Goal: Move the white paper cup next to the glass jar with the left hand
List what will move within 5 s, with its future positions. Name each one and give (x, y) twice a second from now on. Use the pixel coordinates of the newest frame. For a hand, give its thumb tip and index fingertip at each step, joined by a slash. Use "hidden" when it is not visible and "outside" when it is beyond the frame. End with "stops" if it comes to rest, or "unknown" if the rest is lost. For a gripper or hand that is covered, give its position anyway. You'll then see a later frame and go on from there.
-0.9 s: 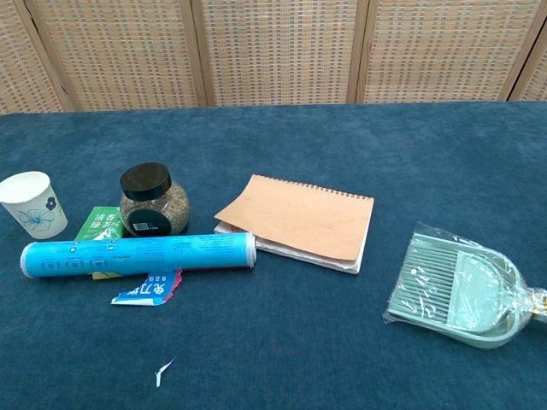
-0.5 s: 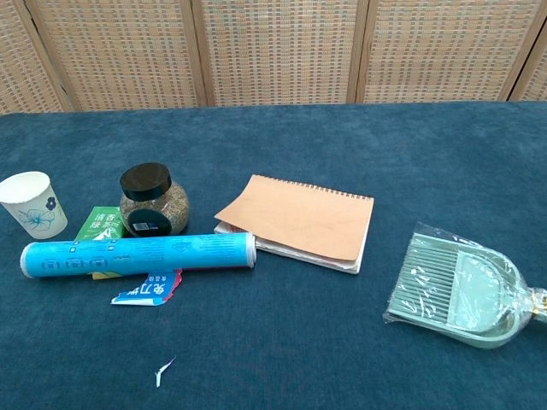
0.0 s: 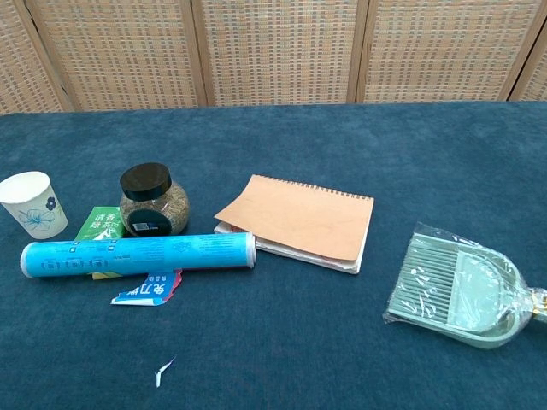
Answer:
white paper cup with blue flowers: (34, 205) (34, 205) (34, 205) (34, 205) (34, 205) (32, 205) (36, 186) (74, 147) (143, 143) (171, 156) (164, 157)
five-fingered robot hand: outside outside outside (0, 203)/(38, 144) (7, 210)/(44, 160) (16, 214)/(47, 177) (26, 193)/(49, 160) (66, 154)/(85, 119) (135, 149)/(151, 115) (164, 159)/(181, 129) (153, 158)/(173, 128)

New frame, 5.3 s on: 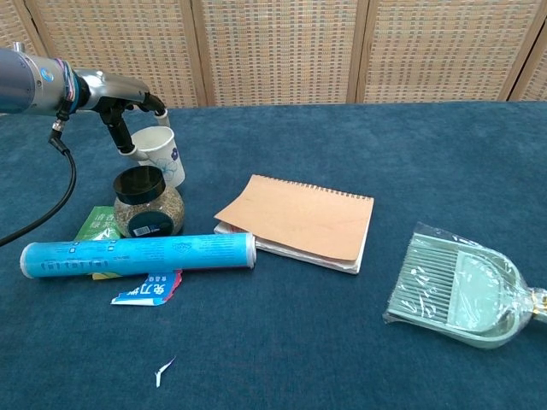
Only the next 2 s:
white paper cup with blue flowers: (159, 157) (157, 159) (159, 174) stops
five-fingered robot hand: (147, 158)/(168, 127) (146, 159)/(167, 128) (139, 157)/(165, 117) (118, 139)/(145, 84) (46, 139)/(74, 59)

